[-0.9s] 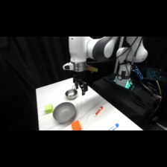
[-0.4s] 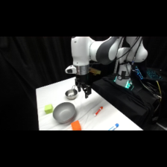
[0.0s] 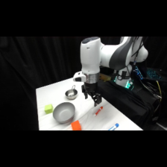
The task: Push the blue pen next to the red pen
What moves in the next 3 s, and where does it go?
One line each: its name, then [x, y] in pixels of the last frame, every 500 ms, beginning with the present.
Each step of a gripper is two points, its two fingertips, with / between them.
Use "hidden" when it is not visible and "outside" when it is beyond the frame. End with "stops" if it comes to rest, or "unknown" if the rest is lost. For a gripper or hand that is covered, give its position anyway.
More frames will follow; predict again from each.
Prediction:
blue pen: [113, 128] [113, 128] [113, 128] [113, 128] hidden [109, 127] [101, 119]
robot gripper: [86, 99]/[95, 106] [94, 107]/[105, 118] [103, 119]/[117, 131] [110, 129]/[125, 143] outside [108, 129]/[120, 141] [102, 121]/[111, 132]

